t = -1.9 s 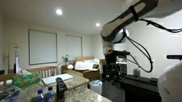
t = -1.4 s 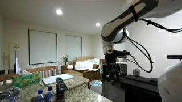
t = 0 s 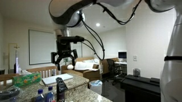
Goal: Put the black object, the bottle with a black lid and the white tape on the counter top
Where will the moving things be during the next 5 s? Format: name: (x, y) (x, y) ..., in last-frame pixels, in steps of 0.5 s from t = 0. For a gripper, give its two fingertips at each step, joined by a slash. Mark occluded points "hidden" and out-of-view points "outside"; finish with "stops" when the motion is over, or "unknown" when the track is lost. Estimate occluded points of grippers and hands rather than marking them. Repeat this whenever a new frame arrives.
black remote control: (61, 84) (61, 84) (61, 84) (61, 84) (61, 84) (61, 84) (61, 84) (61, 84) (60, 79) (69, 72) (90, 76)
gripper: (73, 66)/(60, 70) (63, 75)/(47, 78) (64, 74)/(50, 77) (65, 74)/(51, 77) (66, 73)/(53, 76) (66, 75)/(53, 78) (64, 80)/(51, 83) (62, 84)/(52, 86) (59, 80)/(53, 81) (71, 70)/(66, 71) (93, 74)/(89, 75)

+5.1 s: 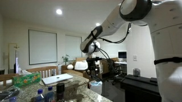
black remote control: (96, 77) (97, 89) (94, 91) (89, 90) (85, 91) (83, 95) stops
gripper: (96, 78)/(92, 79) (101, 92)/(97, 93) (100, 91)/(96, 92) (93, 93)/(90, 92) (92, 93)/(89, 91) (90, 96)/(88, 94) (89, 96)/(87, 94) (89, 96)/(86, 93) (90, 96)/(85, 92) (88, 92)/(84, 87) (80, 81)/(74, 76)

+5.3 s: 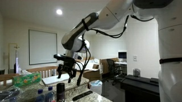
spray bottle with black lid: (61, 94) (61, 94) (61, 94) (61, 94) (61, 94) (63, 90) (68, 81) (85, 77) (99, 81) (98, 86) (95, 88)
gripper: (69, 82)/(59, 78) (65, 87)/(50, 88) (70, 83)/(56, 88) (66, 85)/(53, 87) (65, 89)/(54, 89) (64, 90)/(57, 90) (68, 79)/(61, 78) (88, 70)/(82, 69) (104, 78)/(99, 77) (101, 84)/(96, 83) (97, 83)/(93, 82)

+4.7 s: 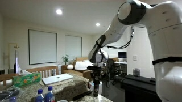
gripper: (99, 84)/(94, 83) (97, 84)/(93, 82) (97, 84)/(92, 83) (97, 84)/(92, 83) (97, 81)/(90, 81) (85, 74)/(76, 73) (67, 90)/(54, 89) outside outside outside outside

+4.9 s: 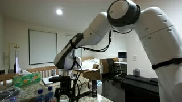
white tape roll: (62, 101) (61, 101) (60, 101) (59, 101) (71, 92) (82, 96) (85, 101) stops
gripper: outside outside outside outside (76, 95)/(75, 94) (89, 98)/(87, 97) outside outside outside (91, 92)/(82, 89) (90, 78)/(78, 79)

